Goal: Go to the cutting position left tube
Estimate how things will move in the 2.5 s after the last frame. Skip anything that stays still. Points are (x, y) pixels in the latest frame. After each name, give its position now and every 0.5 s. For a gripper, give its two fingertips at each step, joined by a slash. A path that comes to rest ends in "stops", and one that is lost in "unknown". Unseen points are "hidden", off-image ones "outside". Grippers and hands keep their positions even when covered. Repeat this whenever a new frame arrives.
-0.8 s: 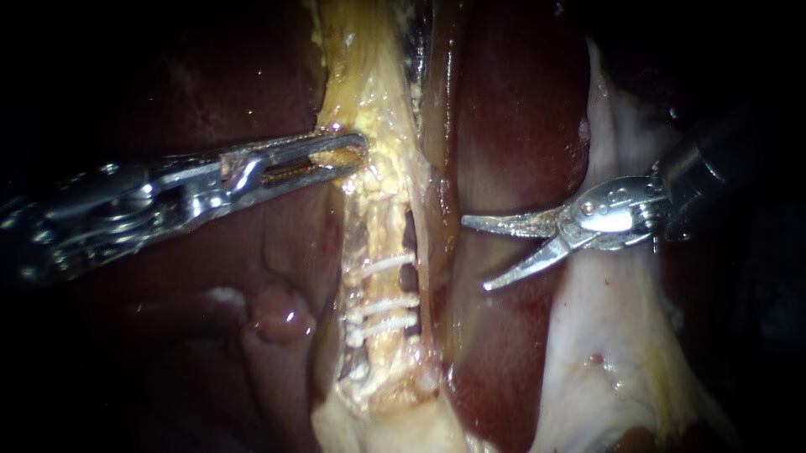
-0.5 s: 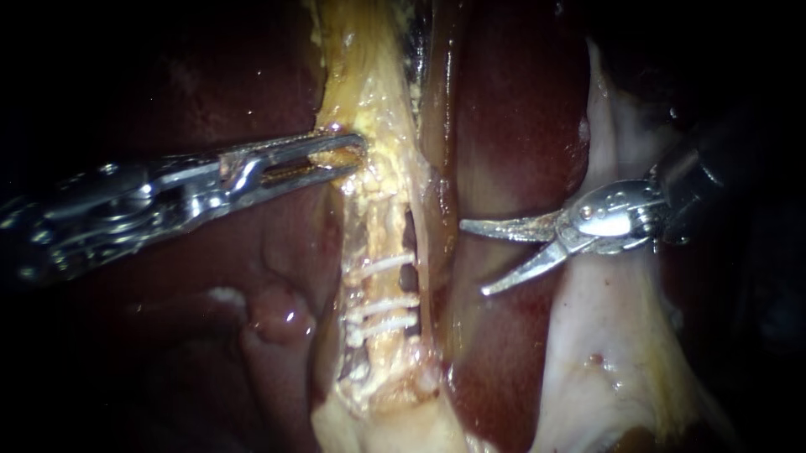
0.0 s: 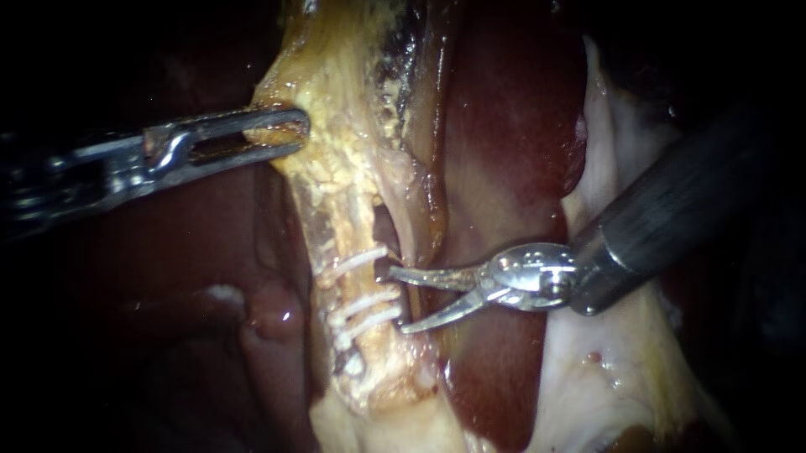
left gripper: (310, 127)/(304, 135) (301, 135)/(295, 142) (296, 130)/(290, 138) (291, 126)/(286, 133) (288, 122)/(283, 130) (287, 118)/(282, 127)
right gripper: (389, 272)/(402, 330) (371, 268)/(375, 320) (350, 280)/(346, 327) (328, 292)/(317, 335) (311, 298)/(294, 335) (300, 294)/(280, 323)

